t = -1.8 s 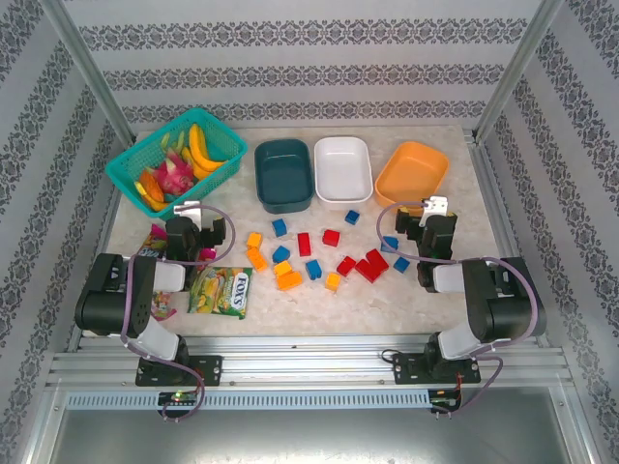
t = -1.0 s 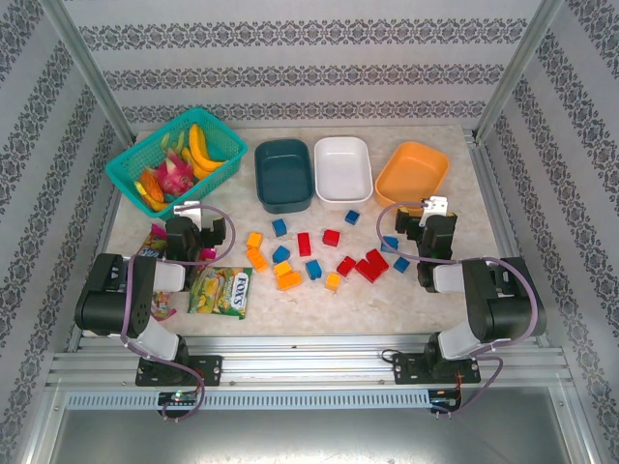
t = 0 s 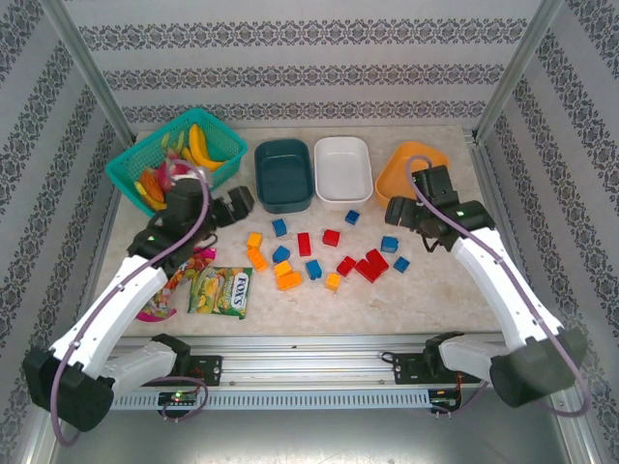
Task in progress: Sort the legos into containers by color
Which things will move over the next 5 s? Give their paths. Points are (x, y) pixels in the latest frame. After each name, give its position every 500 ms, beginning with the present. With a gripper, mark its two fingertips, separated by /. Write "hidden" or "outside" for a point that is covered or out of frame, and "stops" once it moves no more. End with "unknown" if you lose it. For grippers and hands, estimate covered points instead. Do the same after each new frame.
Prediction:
blue square lego brick: (389, 245) (389, 245) (389, 245) (397, 210) (404, 176) (403, 187) stops
small orange lego brick: (254, 240) hidden hidden hidden (254, 240) (254, 240) (254, 240) (254, 240) (254, 240) (258, 222) (270, 190)
robot's left gripper: (214, 207)/(246, 195) (259, 231)/(289, 224) (263, 234)/(293, 227) (268, 226)/(298, 219) (297, 183)/(328, 176) (304, 173)/(335, 165) (267, 193)/(297, 184) (238, 238)/(263, 239) (243, 243)/(261, 246) (247, 239)/(257, 241) (270, 171)/(280, 171)
robot's right gripper: (397, 212)/(431, 221) (384, 241)/(411, 248) (380, 244)/(402, 249) (380, 232)/(393, 233) (401, 173)/(413, 177) (396, 182)/(413, 189) (382, 147)/(405, 155) (323, 251)/(343, 246) (317, 247)/(336, 243) (316, 243)/(335, 239) (322, 198)/(345, 196)

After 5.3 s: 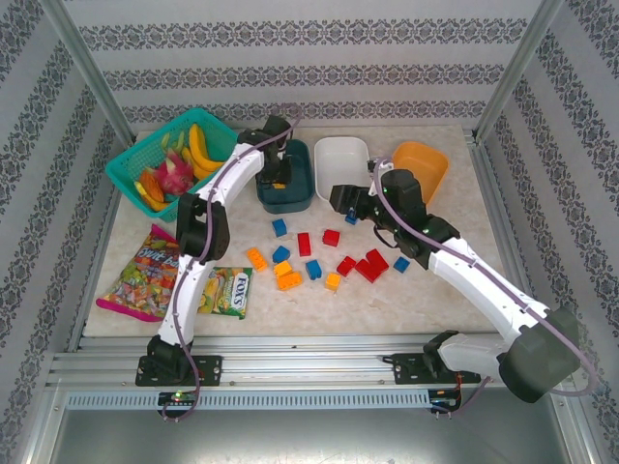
long red lego brick: (377, 260) (377, 260) (378, 260) (378, 259) (379, 259) (382, 258) (382, 259) (377, 245) (354, 188) (345, 184) (344, 184)
robot's left gripper: (273, 181)/(283, 181) (274, 188)/(292, 186) (269, 163)/(290, 155) (271, 224)/(291, 214) (271, 217)/(291, 208) (272, 217)/(291, 207) (288, 225)/(307, 215) (290, 234)/(308, 223) (290, 191)/(308, 178) (274, 195)/(293, 182) (247, 247)/(265, 233)
robot's right gripper: (334, 190)/(358, 193) (358, 209)/(384, 214) (371, 237)/(398, 238) (365, 250)/(387, 249) (366, 252)/(387, 251) (367, 252)/(387, 250) (371, 257)/(387, 255) (376, 252)/(386, 251) (344, 179)/(354, 179) (337, 178)/(351, 180) (309, 164)/(328, 165)

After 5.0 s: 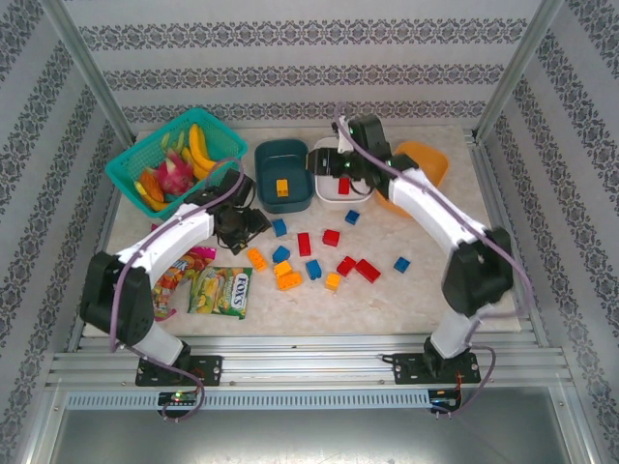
long orange lego brick: (256, 259) (256, 259) (258, 256) (261, 204) (268, 188) (271, 191) (272, 195) hidden hidden hidden hidden
small blue lego brick: (401, 264) hidden hidden (401, 264) (401, 264) (401, 264) (401, 264) (401, 264) (401, 264) (402, 238) (396, 185)
robot's left gripper: (247, 245)/(265, 231) (244, 259)/(261, 248) (249, 259)/(260, 252) (250, 213)/(259, 208) (265, 177)/(275, 175) (264, 184)/(273, 183) (264, 191)/(279, 189) (284, 175)/(308, 171) (288, 228)/(312, 224) (292, 219)/(316, 215) (313, 191)/(338, 185)
robot's right gripper: (312, 162)/(330, 163) (307, 231)/(322, 228) (308, 234)/(324, 232) (315, 227)/(332, 225) (321, 213)/(339, 212) (335, 197)/(353, 200) (357, 209)/(377, 215) (405, 246)/(425, 260) (395, 261)/(410, 271) (399, 240)/(409, 245) (392, 179)/(400, 183)

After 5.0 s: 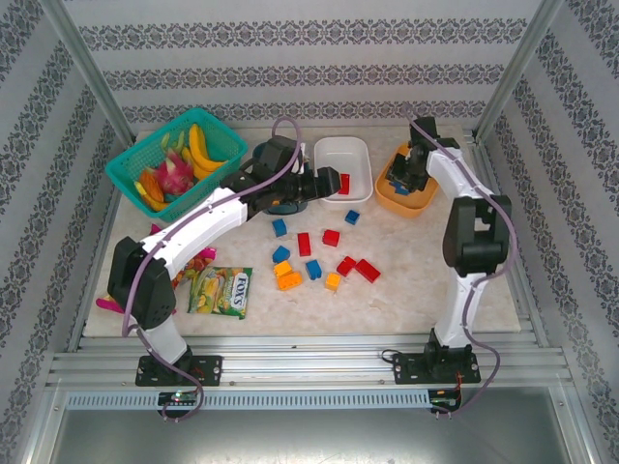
small blue lego brick: (396, 182) (390, 191) (389, 192) (389, 192) (389, 192) (389, 192) hidden hidden hidden hidden (389, 192)
small orange lego brick: (282, 269) (282, 269) (282, 269) (282, 269) (282, 269) (283, 263) (285, 228) (287, 192) (289, 198) stops
robot's left gripper: (314, 191)/(338, 185) (309, 194)/(333, 188) (283, 209)/(309, 203) (265, 255)/(291, 248) (268, 275)/(291, 265) (277, 271)/(288, 266) (269, 235)/(281, 231) (280, 190)/(291, 187) (281, 202)/(295, 198) (278, 189)/(298, 183) (280, 250)/(304, 247)
robot's right gripper: (391, 180)/(400, 185) (386, 187)/(400, 196) (391, 153)/(407, 162) (343, 242)/(363, 242) (325, 278)/(344, 271) (323, 276)/(342, 269) (326, 240)/(347, 234) (334, 197)/(355, 200) (337, 194)/(358, 200) (353, 220)/(375, 225) (360, 274)/(387, 273)

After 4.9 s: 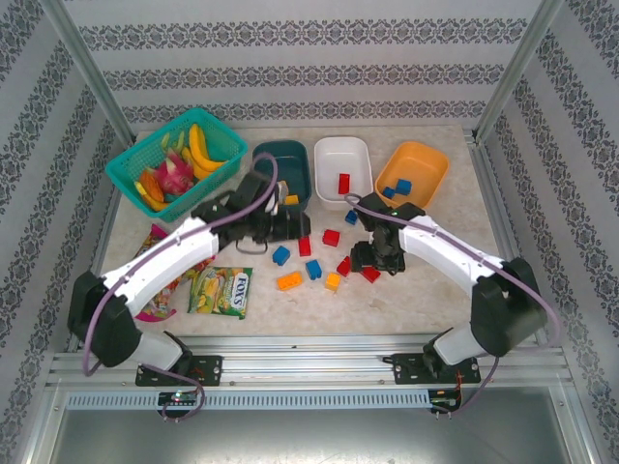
long red lego brick: (368, 271) (368, 271) (374, 269) (356, 217) (335, 192) (329, 191) stops
robot's left gripper: (283, 232)/(307, 228) (280, 247)/(303, 244) (282, 244)/(305, 241) (285, 218)/(309, 211) (274, 183)/(295, 171) (276, 184)/(297, 171) (265, 206)/(286, 194) (263, 231)/(284, 222) (272, 263)/(296, 266) (276, 276)/(296, 288) (285, 281)/(293, 287)
robot's right gripper: (360, 269)/(386, 269) (360, 274)/(386, 269) (369, 268)/(382, 266) (358, 222)/(368, 222) (329, 181)/(337, 183) (326, 185)/(340, 188) (337, 154)/(353, 157) (340, 213)/(359, 215) (332, 257)/(354, 257) (340, 273)/(363, 273) (343, 273)/(365, 274)

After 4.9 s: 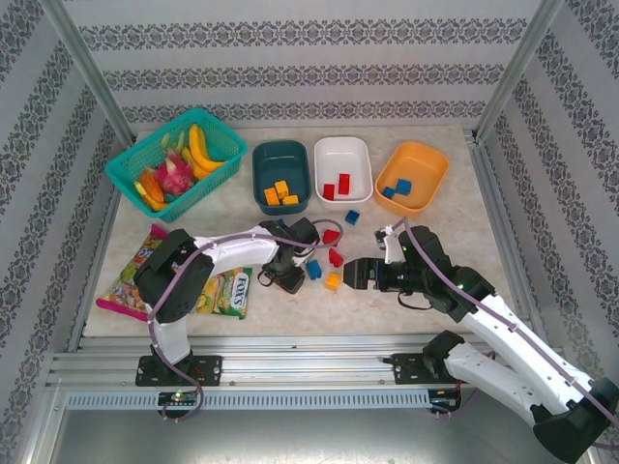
small blue lego brick: (352, 217) (352, 217) (352, 217) (352, 217) hidden hidden hidden hidden hidden hidden (411, 188)
robot's left gripper: (282, 281)/(292, 288) (285, 258)/(295, 263) (282, 187)/(291, 186) (293, 185)/(301, 183) (291, 188)/(307, 183) (276, 185)/(295, 176) (263, 213)/(282, 204) (262, 214)/(281, 205) (272, 225)/(291, 217) (310, 222)/(330, 217) (339, 193)/(358, 189)
robot's right gripper: (343, 273)/(365, 274) (344, 261)/(367, 263) (338, 201)/(359, 211) (334, 196)/(354, 209) (343, 205)/(364, 217) (342, 222)/(367, 230) (341, 216)/(359, 222) (344, 215)/(356, 218) (352, 215)/(362, 218) (404, 192)/(413, 196) (412, 188)/(420, 192)

